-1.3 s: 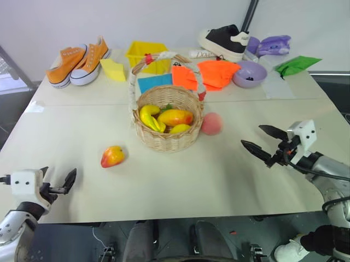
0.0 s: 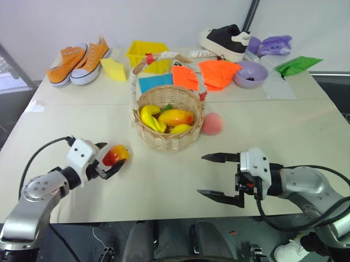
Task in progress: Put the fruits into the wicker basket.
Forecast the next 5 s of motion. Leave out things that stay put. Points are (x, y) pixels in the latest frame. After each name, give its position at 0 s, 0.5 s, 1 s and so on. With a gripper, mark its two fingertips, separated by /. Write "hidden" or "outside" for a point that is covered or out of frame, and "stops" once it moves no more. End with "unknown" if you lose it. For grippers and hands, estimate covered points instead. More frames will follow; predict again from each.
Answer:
red and yellow fruit: (115, 156) (133, 135) (155, 108) (165, 109) (167, 111) (168, 114) (164, 114) (164, 113) (165, 114) (209, 102) hidden
pink peach: (211, 124) (211, 124) (211, 124) (214, 124) (218, 125) (223, 125) (191, 109) (177, 117) (176, 121) (216, 105) (271, 103)
wicker basket: (168, 111) (168, 111) (168, 111) (168, 111) (169, 110) (170, 110) (165, 110) (167, 109) (166, 109) (216, 97) (274, 98)
yellow banana: (151, 118) (151, 118) (151, 118) (152, 118) (153, 118) (153, 117) (150, 118) (151, 118) (150, 117) (195, 103) (252, 99)
orange mango: (175, 117) (175, 117) (175, 117) (177, 117) (178, 115) (180, 113) (176, 113) (178, 110) (178, 108) (226, 100) (285, 106)
yellow lemon: (180, 130) (180, 130) (180, 130) (180, 129) (181, 129) (181, 128) (178, 127) (178, 128) hidden (247, 110) (273, 119)
left gripper: (108, 143)/(126, 159) (126, 126)/(144, 140) (147, 101)/(165, 114) (157, 106)/(174, 121) (158, 113)/(174, 133) (159, 120)/(174, 144) (132, 120)/(148, 141) (124, 120)/(141, 141) (138, 119)/(154, 141) (145, 118)/(161, 140) (148, 117)/(163, 140)
right gripper: (201, 157)/(197, 190) (202, 155)/(197, 187) (203, 150)/(197, 182) (209, 141)/(201, 167) (219, 130)/(207, 149) (228, 120)/(214, 131) (197, 97)/(182, 114) (192, 94)/(178, 120) (199, 90)/(186, 102) (254, 81)/(244, 83) (316, 91)/(305, 91)

